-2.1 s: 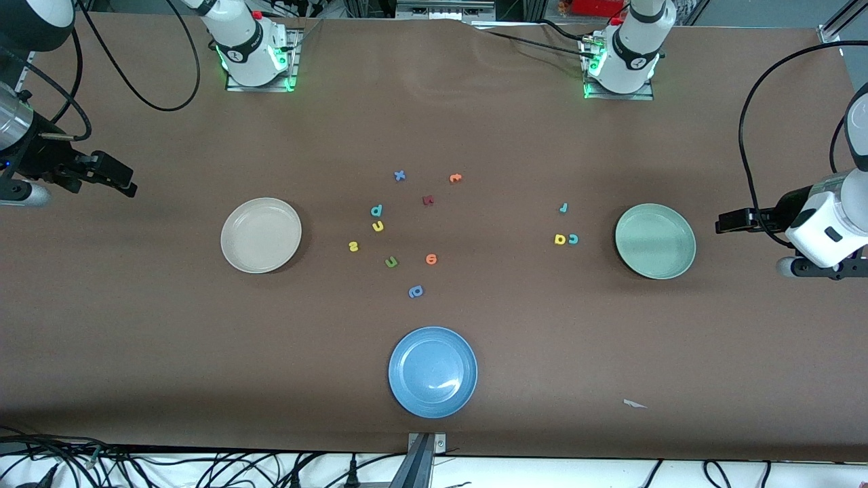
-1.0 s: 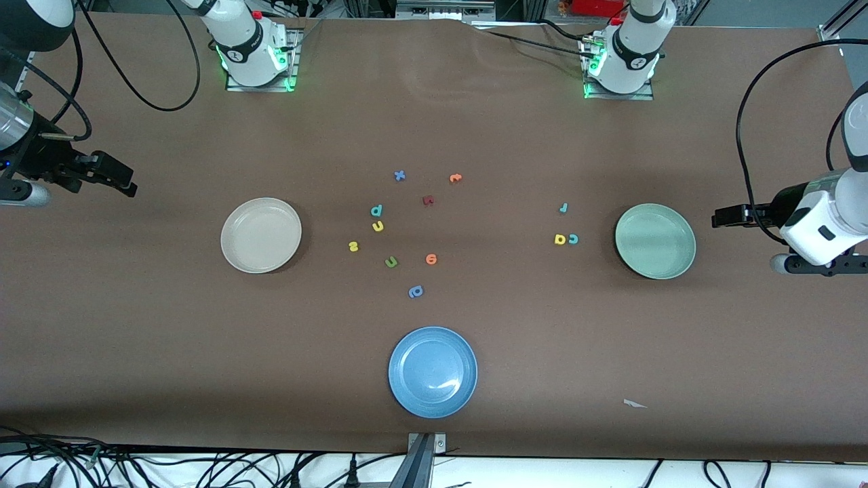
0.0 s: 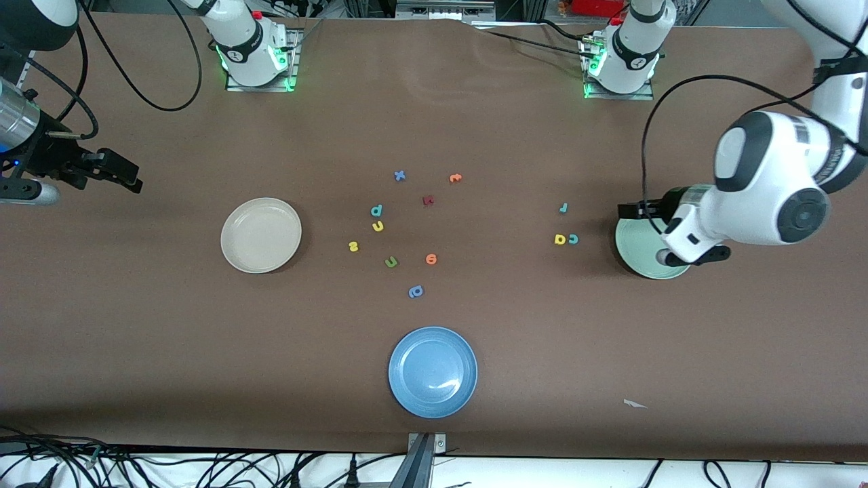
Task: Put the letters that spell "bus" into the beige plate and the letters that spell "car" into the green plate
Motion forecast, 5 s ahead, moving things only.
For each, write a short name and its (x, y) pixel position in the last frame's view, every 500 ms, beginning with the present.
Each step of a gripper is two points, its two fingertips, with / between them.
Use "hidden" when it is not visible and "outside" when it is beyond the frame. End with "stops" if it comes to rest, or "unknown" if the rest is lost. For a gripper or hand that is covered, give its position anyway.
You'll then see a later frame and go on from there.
robot's left gripper: (621, 208)/(659, 204) (614, 209)/(651, 203) (667, 201)/(712, 198) (669, 198)/(714, 197) (669, 198)/(714, 197) (668, 199)/(714, 197) (668, 199)/(713, 197) (667, 199)/(713, 197) (663, 199)/(708, 198) (659, 200)/(704, 199) (621, 204)/(663, 200)
robot's right gripper: (87, 185)/(138, 189) (87, 185)/(138, 188) (87, 185)/(138, 188) (87, 185)/(138, 188) (90, 185)/(140, 188) (91, 185)/(142, 188) (91, 185)/(142, 188) (92, 185)/(142, 188) (134, 183)/(185, 184) (219, 194)/(266, 197) (289, 215)/(331, 214)

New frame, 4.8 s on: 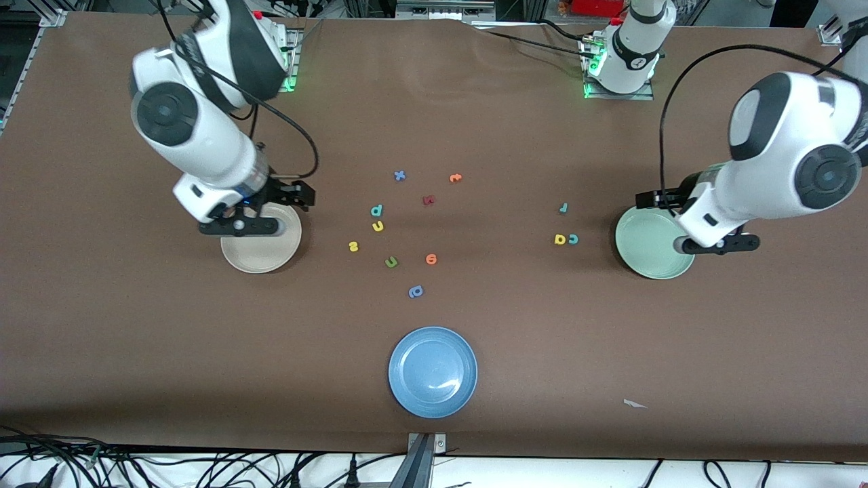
yellow letter u: (378, 226) (378, 226) hidden (378, 226) (378, 226) (378, 226) (378, 226) hidden hidden (286, 228) (286, 229)
robot's left gripper: (640, 202)/(683, 200) (601, 208)/(641, 203) (559, 204)/(595, 199) (551, 196)/(584, 191) (551, 205)/(579, 200) (552, 205)/(575, 200) (556, 208)/(573, 204) (555, 210)/(571, 206) (559, 209)/(565, 208) (570, 209)/(576, 208) (629, 218)/(636, 217)
robot's right gripper: (259, 207)/(304, 207) (310, 216)/(350, 216) (346, 232)/(381, 232) (352, 229)/(378, 229) (361, 225)/(387, 227) (367, 226)/(385, 227) (371, 227)/(385, 227) (371, 229)/(382, 229) (323, 233)/(334, 233) (276, 234)/(287, 235) (261, 229)/(295, 231)

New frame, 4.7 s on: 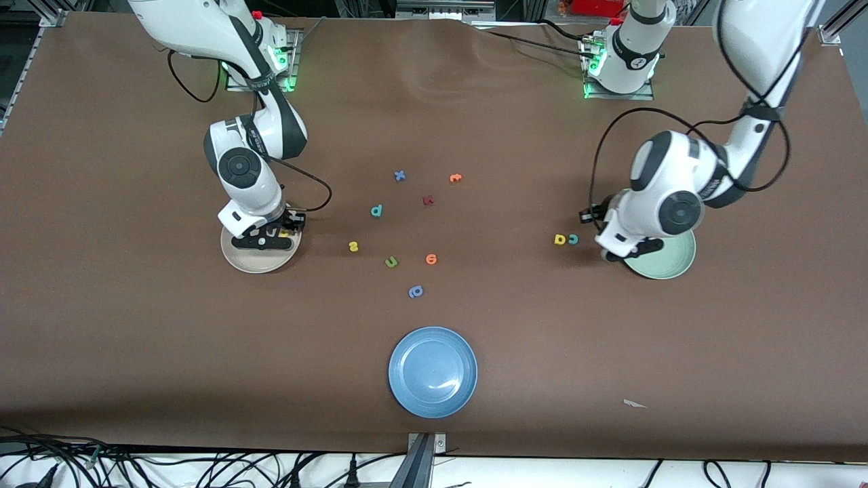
robot's left gripper: (589, 211)/(596, 210) (647, 221)/(655, 220) (637, 227)/(645, 226) (630, 237)/(659, 233) (593, 239)/(625, 229) (567, 244)/(593, 232) (566, 238)/(591, 228) (566, 236)/(591, 226) (567, 235)/(586, 228) (573, 233)/(580, 230) (571, 237)/(588, 230)
robot's right gripper: (272, 232)/(291, 232) (271, 224)/(308, 226) (323, 213)/(356, 221) (350, 210)/(381, 219) (363, 208)/(388, 216) (368, 209)/(385, 214) (365, 215)/(374, 217) (271, 227)/(282, 228) (245, 224)/(256, 224) (235, 225)/(266, 227) (276, 237)/(312, 240)

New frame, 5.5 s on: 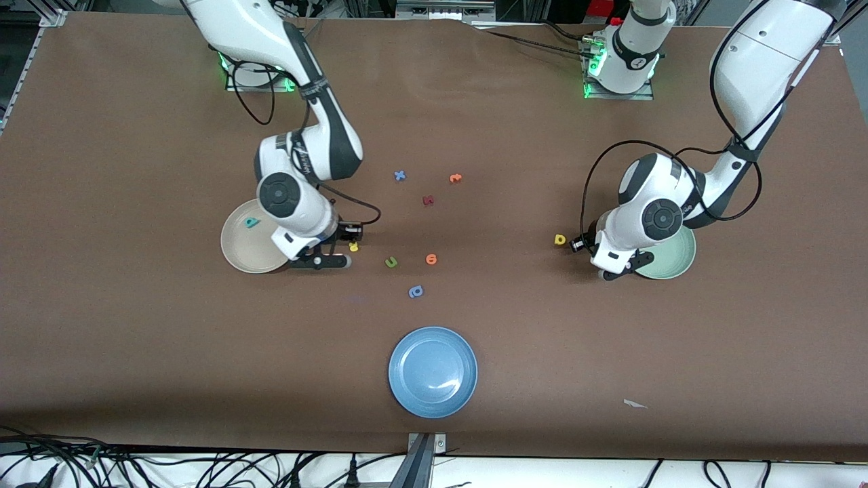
yellow letter s: (353, 247) (353, 247) (353, 247) (353, 247) hidden hidden hidden (256, 247) stops
robot's left gripper: (573, 243)/(589, 236) (572, 244)/(587, 237) (574, 243)/(581, 239) (590, 242)/(598, 239) (639, 231)/(648, 229) (651, 226)/(660, 225) (642, 234)/(670, 227) (593, 241)/(627, 229) (555, 255)/(582, 237) (547, 247)/(571, 232) (547, 246)/(567, 234)
robot's right gripper: (332, 240)/(351, 240) (337, 246)/(355, 246) (345, 246)/(362, 245) (348, 247)/(356, 246) (331, 251)/(339, 251) (266, 246)/(275, 245) (249, 246)/(258, 245) (245, 245)/(267, 243) (240, 250)/(279, 244) (179, 233)/(226, 227) (138, 230)/(194, 223)

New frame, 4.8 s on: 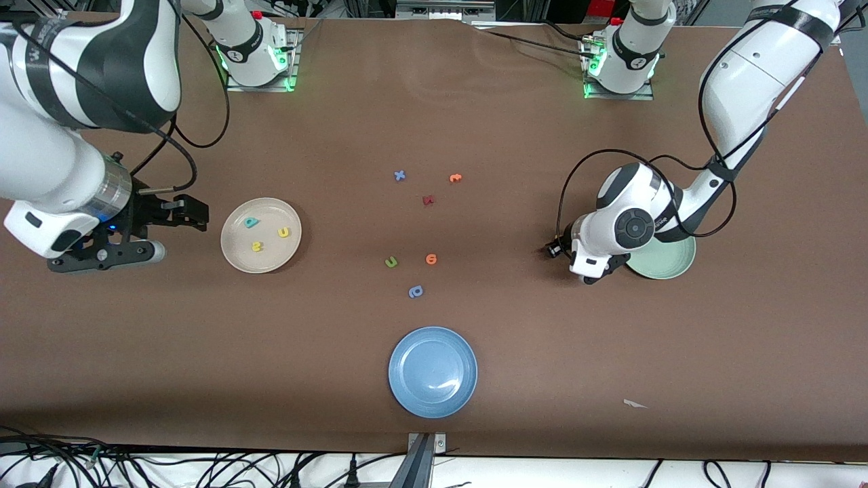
robot's left gripper: (547, 246)/(568, 233) (548, 245)/(563, 236) (552, 243)/(561, 237) (589, 244)/(600, 239) (646, 243)/(657, 239) (648, 254)/(674, 244) (680, 246)/(720, 234) (730, 227)/(777, 217) (730, 219)/(782, 211) (727, 216)/(776, 206) (731, 224)/(778, 214)
robot's right gripper: (149, 232)/(203, 225) (112, 223)/(171, 218) (101, 213)/(160, 210) (95, 200)/(152, 194) (87, 173)/(141, 169) (72, 166)/(125, 164) stops

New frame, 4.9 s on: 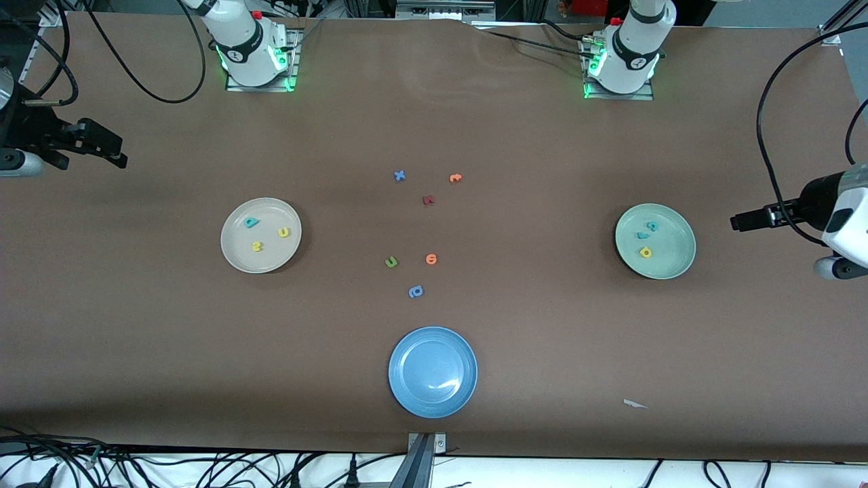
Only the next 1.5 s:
robot's left gripper: (733, 223)/(781, 212) (726, 218)/(770, 209) (733, 219)/(780, 210) (749, 217)/(800, 210)

